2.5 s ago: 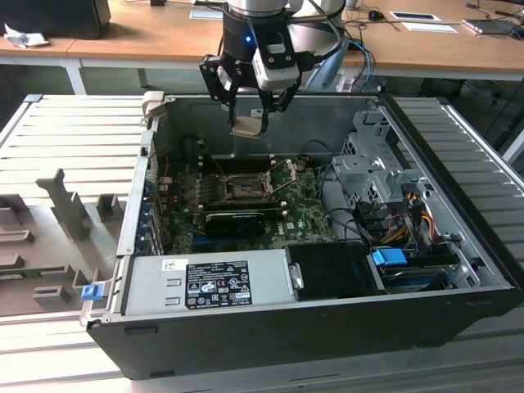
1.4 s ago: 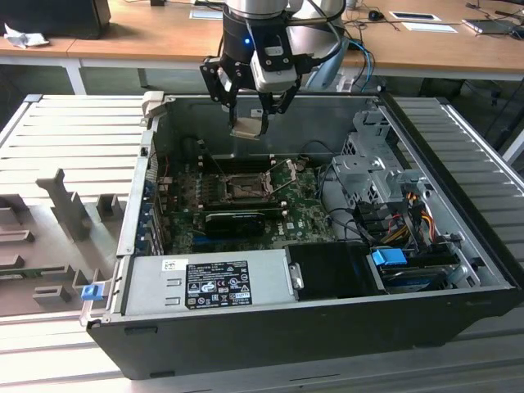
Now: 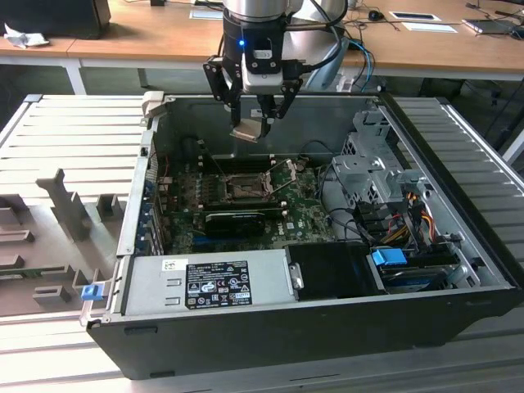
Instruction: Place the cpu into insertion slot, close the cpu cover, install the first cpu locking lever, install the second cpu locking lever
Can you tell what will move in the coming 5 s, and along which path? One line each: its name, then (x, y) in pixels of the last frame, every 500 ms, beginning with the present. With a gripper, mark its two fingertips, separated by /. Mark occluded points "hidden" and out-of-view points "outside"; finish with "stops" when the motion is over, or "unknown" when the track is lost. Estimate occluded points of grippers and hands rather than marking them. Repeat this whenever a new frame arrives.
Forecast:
square silver CPU: (248, 130) (248, 131) (248, 131) (248, 132) (248, 133) (249, 134) (249, 135) (249, 137) (249, 138) stops
gripper: (266, 142)/(240, 135) (266, 143)/(240, 135) (266, 143)/(241, 135) (266, 144)/(241, 135) (266, 145)/(242, 136) (266, 147)/(243, 136) (267, 148)/(245, 137) (267, 150)/(246, 138) (266, 153)/(248, 139) (266, 156)/(248, 141) (265, 157)/(248, 143)

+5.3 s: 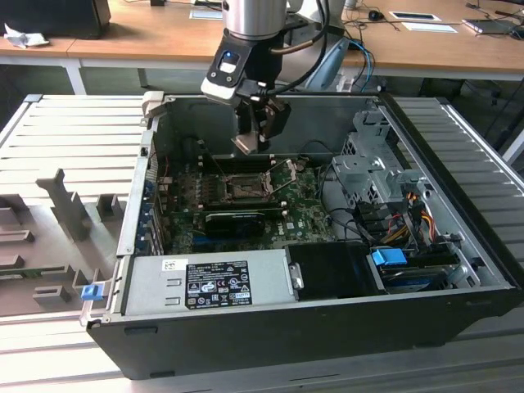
square silver CPU: (248, 142) (248, 144) (248, 145) (248, 146) (248, 147) (248, 148) (248, 151) (247, 154) (247, 158) (247, 164) (246, 169)
gripper: (264, 158)/(248, 143) (264, 161)/(250, 145) (263, 163)/(251, 146) (263, 163)/(252, 147) (263, 164)/(252, 147) (262, 166)/(253, 148) (262, 168)/(253, 151) (261, 171)/(252, 154) (260, 177)/(253, 159) (258, 183)/(254, 165) (258, 188)/(254, 170)

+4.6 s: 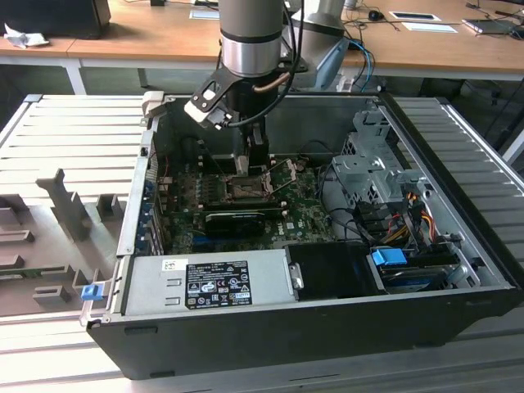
square silver CPU: (246, 165) (246, 171) (246, 174) (246, 176) (245, 178) (245, 181) (245, 182) stops
gripper: (258, 183)/(253, 165) (257, 189)/(254, 172) (257, 194)/(253, 177) (256, 197)/(252, 179) (256, 198)/(252, 181) (255, 200)/(252, 182) (255, 200)/(251, 183) (254, 202)/(251, 185) stops

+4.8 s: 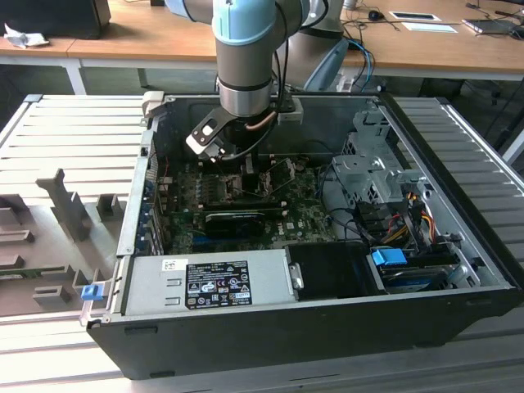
gripper: (253, 204)/(250, 187) (253, 204)/(250, 187) (254, 205)/(250, 185) (253, 202)/(250, 183) (252, 196)/(251, 189) (252, 191)/(252, 191) (252, 190)/(252, 190) (258, 190)/(257, 189) (258, 185)/(258, 185) (259, 178)/(258, 177) (259, 175)/(259, 175)

